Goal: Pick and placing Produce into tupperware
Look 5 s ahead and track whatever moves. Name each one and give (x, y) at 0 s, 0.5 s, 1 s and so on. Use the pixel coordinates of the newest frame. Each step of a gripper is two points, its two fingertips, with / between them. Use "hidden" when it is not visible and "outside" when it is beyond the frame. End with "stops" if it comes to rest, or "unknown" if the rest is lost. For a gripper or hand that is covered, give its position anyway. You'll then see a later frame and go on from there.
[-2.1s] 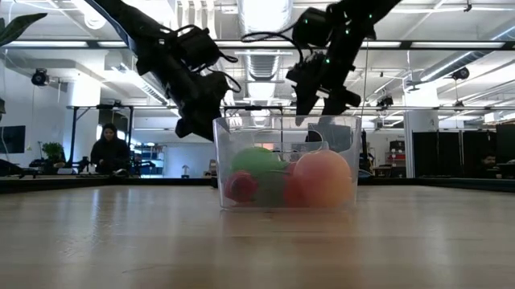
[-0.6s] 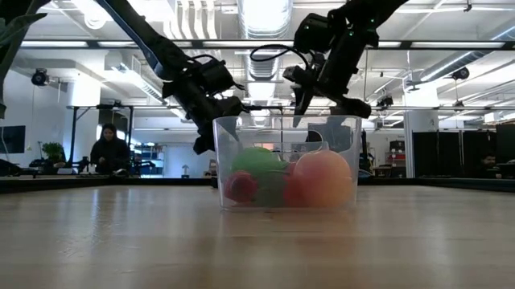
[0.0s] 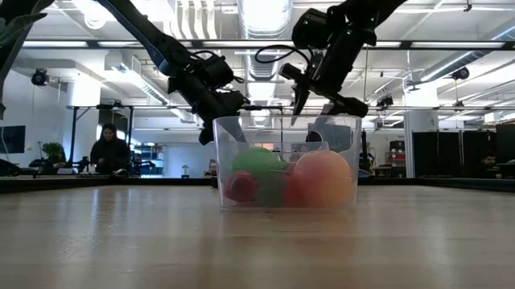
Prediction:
robot's left gripper: (242, 149)/(245, 146) (244, 159)/(248, 155) (244, 163)/(248, 160) (249, 166)/(253, 160) (255, 169)/(259, 165) (253, 165)/(261, 157) (260, 167)/(265, 163) (258, 183)/(264, 180) (261, 184)/(266, 183) (263, 179)/(266, 178) (272, 118)/(276, 110)
robot's right gripper: (293, 125)/(309, 133) (302, 129)/(303, 130) (321, 151)/(322, 151) (303, 137)/(304, 137) (298, 134)/(311, 141) (298, 134)/(313, 142) (299, 135)/(314, 141) (301, 136)/(315, 142) stops

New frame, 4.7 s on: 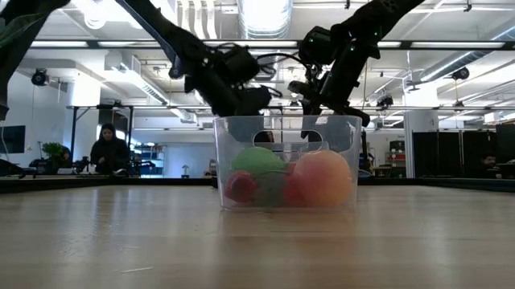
clear plastic container: (287, 163) (283, 160) (278, 157) (261, 162) (261, 162) (261, 162) (261, 162) (273, 160) (298, 157) (312, 156) (312, 156)
orange peach: (323, 178) (319, 173) (315, 169) (289, 177) (299, 178) (299, 178) (300, 178) (315, 179) (350, 181) (369, 181) (369, 181)
green fruit: (257, 170) (255, 170) (253, 169) (243, 173) (248, 179) (248, 179) (248, 179) (255, 180) (269, 183) (275, 185) (275, 185)
large leafy strawberry: (281, 186) (278, 184) (276, 182) (249, 188) (249, 188) (249, 188) (250, 188) (259, 190) (281, 195) (294, 197) (294, 197)
dark red cherry cluster: (241, 186) (239, 186) (237, 185) (214, 183) (216, 184) (216, 184) (216, 184) (220, 185) (229, 188) (236, 189) (236, 189)
red fruit with green top: (264, 142) (260, 141) (255, 140) (244, 157) (251, 160) (251, 160) (251, 160) (259, 160) (274, 159) stops
robot's left gripper: (267, 155)/(271, 152) (279, 104)/(282, 92) (246, 149)/(252, 141) (259, 143)/(273, 128) (257, 118)/(270, 102) (236, 134)/(249, 128) (249, 148)/(255, 144) (255, 156)/(255, 156) (251, 149)/(251, 149) (237, 123)/(237, 123) (235, 93)/(239, 87)
robot's right gripper: (304, 138)/(318, 144) (304, 136)/(317, 141) (319, 84)/(333, 92) (342, 102)/(358, 108) (323, 118)/(338, 128) (298, 144)/(315, 154) (309, 153)/(316, 157) (312, 156)/(314, 157) (310, 150)/(312, 151) (317, 153)/(320, 154) (306, 156)/(316, 161)

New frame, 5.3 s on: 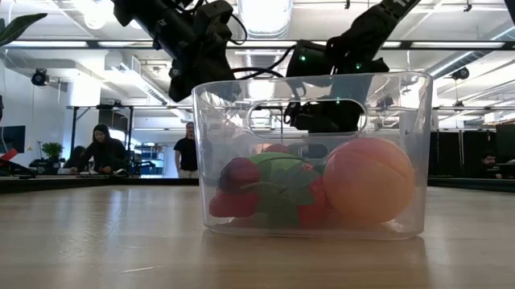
robot's left gripper: (234, 99)/(238, 94) (231, 106)/(236, 101) (231, 108)/(236, 102) (230, 109)/(235, 103) (227, 114)/(231, 109) (221, 137)/(225, 133) (223, 176)/(226, 175) (237, 136)/(244, 131) (226, 176)/(235, 176) (228, 182)/(237, 185) (234, 190)/(242, 192)
robot's right gripper: (312, 185)/(321, 186) (306, 185)/(313, 186) (298, 191)/(305, 192) (296, 182)/(301, 183) (318, 105)/(323, 115) (309, 107)/(321, 125) (329, 68)/(344, 78) (352, 72)/(366, 79) (368, 99)/(382, 103) (367, 108)/(383, 110) (367, 112)/(382, 113)

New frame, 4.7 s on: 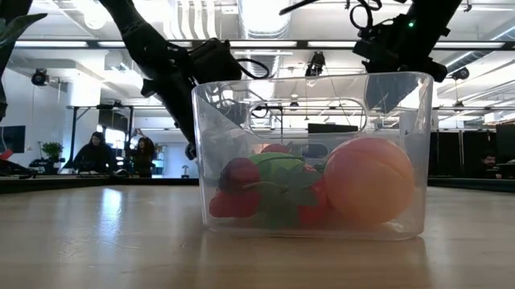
small red berry: hidden hidden hidden (250, 95) (254, 94) (251, 108) (250, 122) (256, 121) hidden hidden hidden
robot's left gripper: (233, 183)/(242, 185) (235, 190)/(241, 192) (237, 191)/(239, 191) (245, 115)/(247, 113) (247, 100)/(248, 98) (245, 100)/(247, 98) (247, 125)/(249, 123) (247, 130)/(250, 128) (237, 163)/(245, 158) (236, 159)/(243, 156) (227, 174)/(247, 162)

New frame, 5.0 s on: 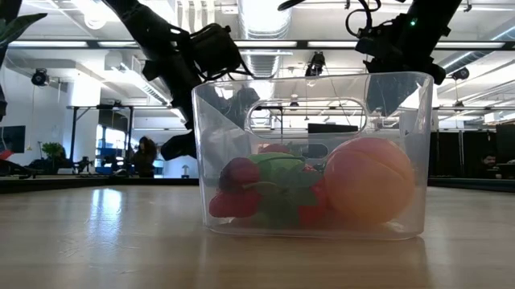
robot's left gripper: (227, 174)/(247, 162) (233, 191)/(254, 180) (232, 191)/(246, 185) (233, 195)/(246, 188) (234, 194)/(242, 190) (253, 155)/(258, 152) (282, 65)/(285, 56) (281, 108)/(293, 87) (273, 76)/(281, 55) (249, 68)/(256, 51) (241, 61)/(248, 44)
robot's right gripper: (368, 112)/(383, 115) (368, 112)/(382, 115) (367, 112)/(382, 114) (366, 111)/(381, 114) (366, 111)/(381, 114) (365, 111)/(380, 113) (363, 110)/(379, 113) (365, 111)/(381, 116) (366, 112)/(383, 117) (350, 111)/(368, 121) (307, 154)/(324, 159)

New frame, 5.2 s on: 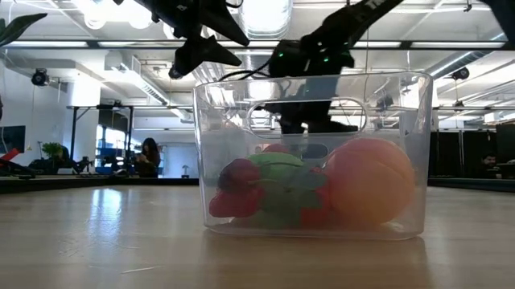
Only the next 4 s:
robot's left gripper: (240, 62)/(247, 46) (240, 64)/(247, 48) (238, 70)/(245, 55) (236, 74)/(244, 61) stops
robot's right gripper: (288, 160)/(305, 164) (293, 177)/(300, 175) (291, 171)/(291, 169) (291, 180)/(288, 177) (287, 183)/(284, 179) (289, 186)/(287, 183) (285, 184)/(285, 183) (283, 146)/(284, 146) (318, 73)/(319, 78)

